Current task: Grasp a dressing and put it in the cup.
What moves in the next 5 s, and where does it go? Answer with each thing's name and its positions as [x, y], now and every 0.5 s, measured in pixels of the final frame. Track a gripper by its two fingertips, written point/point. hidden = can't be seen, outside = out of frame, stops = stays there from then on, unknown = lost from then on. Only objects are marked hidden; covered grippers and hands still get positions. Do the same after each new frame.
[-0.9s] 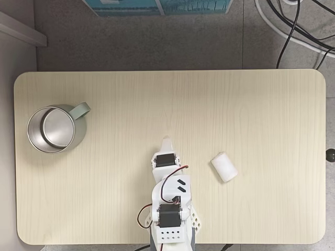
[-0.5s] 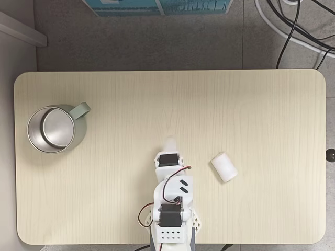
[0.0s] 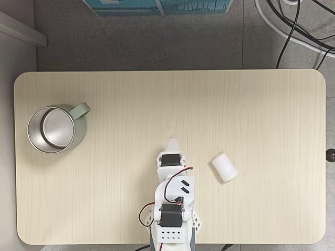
white robot gripper: [173, 136]/[173, 138] [189, 153]/[188, 155] [205, 169]/[202, 172] [228, 174]/[217, 184] [231, 164]/[217, 178] [233, 153]/[219, 172] [225, 152]/[215, 165] [206, 143]/[199, 153] [158, 129]/[157, 140] [100, 130]/[104, 140] [65, 127]/[72, 136]

